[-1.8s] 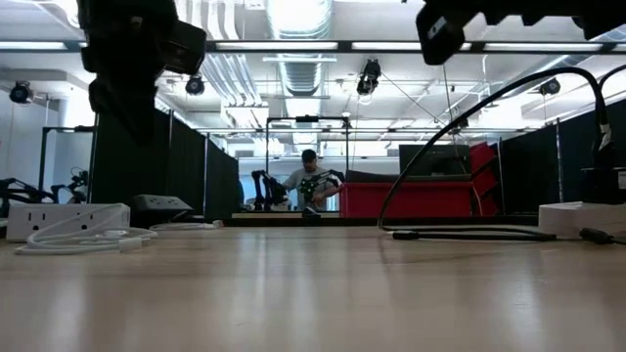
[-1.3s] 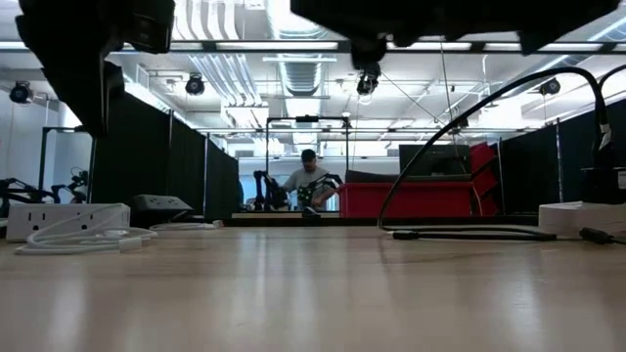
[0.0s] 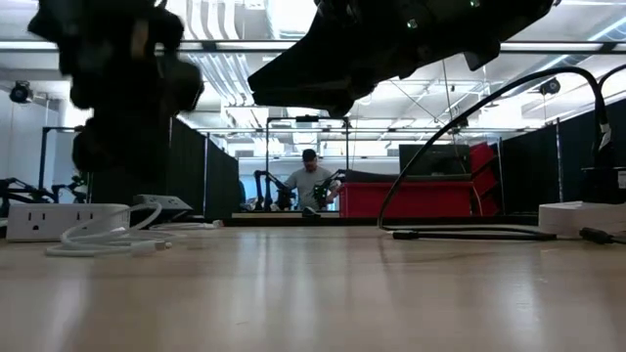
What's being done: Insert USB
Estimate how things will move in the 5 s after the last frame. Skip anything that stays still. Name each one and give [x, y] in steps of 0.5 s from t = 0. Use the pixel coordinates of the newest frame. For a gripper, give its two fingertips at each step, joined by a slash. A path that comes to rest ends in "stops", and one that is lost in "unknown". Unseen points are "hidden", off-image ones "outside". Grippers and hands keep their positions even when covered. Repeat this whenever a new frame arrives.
white braided USB cable: [111, 239] [111, 239] [111, 239] [111, 239] [118, 238] [143, 227] [150, 176] [151, 121] [138, 75] [131, 54] [137, 47]
left gripper: [103, 186]/[147, 184] [102, 201]/[144, 193] [101, 217]/[142, 201] [102, 231]/[139, 211] [111, 236]/[138, 223] [137, 217]/[149, 213] [169, 138]/[177, 132] [182, 61]/[189, 53] outside outside outside
right gripper: [248, 80]/[254, 102] [250, 84]/[256, 105] [251, 89]/[258, 108] [252, 92]/[260, 110] [252, 92]/[260, 110] [253, 93]/[261, 110] [258, 98]/[264, 110] [254, 83]/[258, 91] [197, 33]/[203, 32] [177, 5]/[185, 2] [184, 0]/[192, 0]

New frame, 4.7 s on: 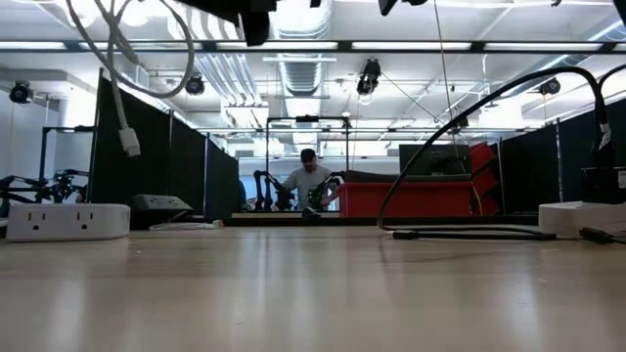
white braided USB cable: [131, 49] [138, 47] [135, 43] [137, 40] [167, 72] [222, 123] [251, 147] [254, 156] [248, 163] [239, 169] [237, 176]
right gripper: [186, 0]/[194, 0] [184, 0]/[192, 0] [185, 0]/[193, 0] [184, 0]/[192, 0] [187, 8]/[191, 4] [201, 32]/[201, 23] [218, 51]/[215, 43] stops

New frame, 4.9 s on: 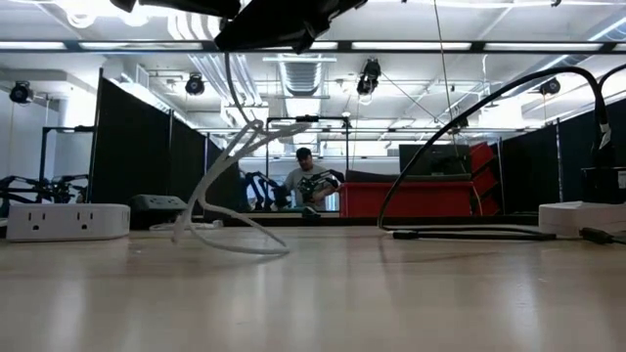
white braided USB cable: [233, 174] [252, 185] [257, 188] [257, 188] [257, 185] [244, 172] [195, 154] [190, 135] [195, 143] [247, 178] [252, 186]
right gripper: [218, 50]/[214, 41] [226, 71]/[221, 61] [229, 76]/[223, 66] [229, 76]/[223, 66] [230, 69]/[224, 59] [224, 33]/[219, 22] [201, 0]/[203, 0] outside outside [213, 6]/[212, 4] [212, 38]/[204, 24]

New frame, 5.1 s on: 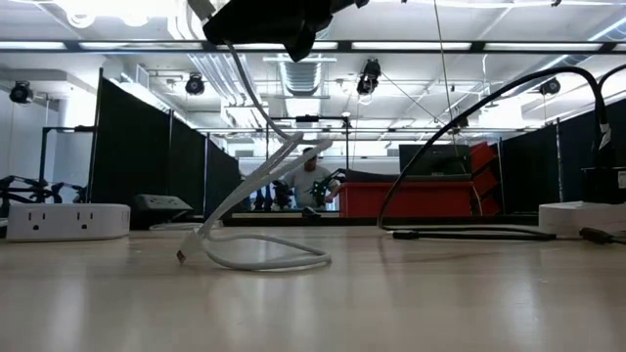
white braided USB cable: [252, 188] [252, 188] [260, 186] [221, 182] [206, 196] [213, 198] [219, 198] stops
right gripper: [211, 44]/[202, 28] [212, 42]/[205, 25] [230, 8]/[229, 5] outside outside outside outside outside [268, 0]/[266, 0] stops

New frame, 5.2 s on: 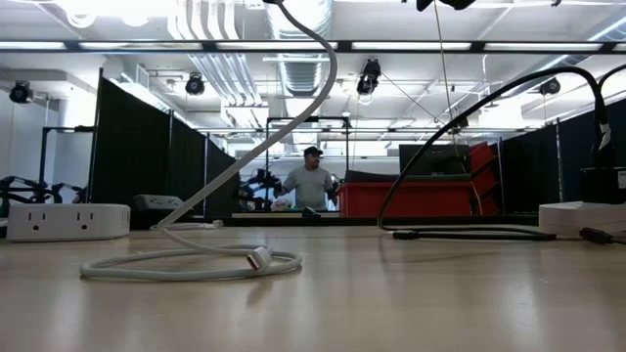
white braided USB cable: [223, 198] [223, 198] [223, 198] [223, 198] [257, 212] [298, 227] [359, 245] [367, 246] [371, 246] stops
white power strip: [68, 222] [68, 222] [68, 222] [68, 222] [68, 222] [68, 222] [68, 222] [65, 223] [48, 225] [22, 226] [18, 226]
left gripper: outside outside outside outside outside [78, 43]/[147, 41] [123, 160]/[138, 160] [119, 202]/[136, 204] [112, 233]/[124, 234] outside [39, 161]/[53, 164]
right gripper: [268, 3]/[263, 0] [268, 2]/[263, 0] [268, 3]/[263, 0] [265, 3]/[260, 0] [266, 7]/[261, 1] [277, 30]/[273, 21] [324, 109]/[319, 98] [332, 107]/[327, 95] [335, 105]/[330, 92] [338, 109]/[332, 97] [342, 113]/[336, 102]

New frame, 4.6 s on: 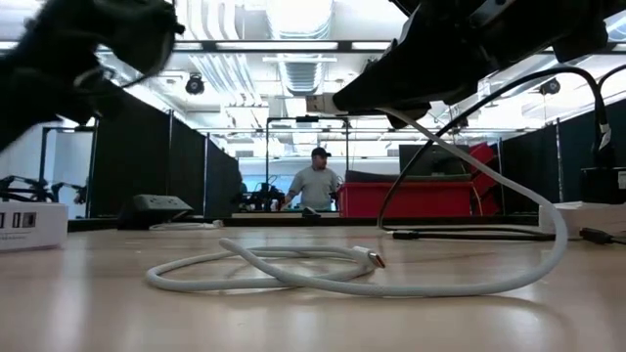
white braided USB cable: [372, 246] [376, 248] [376, 248] [375, 247] [324, 264] [277, 277] [237, 284] [237, 277] [233, 274] [223, 274] [215, 274]
white power strip: [18, 226] [18, 226] [57, 228] [119, 231] [120, 231] [119, 232] [116, 232] [122, 223] [124, 220] [123, 226] [121, 230]
left gripper: outside [39, 161]/[53, 164] [44, 204]/[61, 205] [93, 233]/[112, 233] [37, 234]/[53, 234] [16, 233]/[32, 233] [47, 230]/[68, 230] [49, 230]/[71, 230] [47, 230]/[69, 230] [38, 230]/[60, 230] [31, 230]/[53, 230]
right gripper: [338, 110]/[333, 98] [342, 114]/[336, 103] [342, 114]/[336, 102] [340, 111]/[335, 99] [258, 163]/[253, 151] [205, 205]/[199, 191] [193, 230]/[187, 215] [199, 214]/[193, 200] [208, 203]/[198, 191] [221, 198]/[201, 188] [231, 194]/[203, 186]

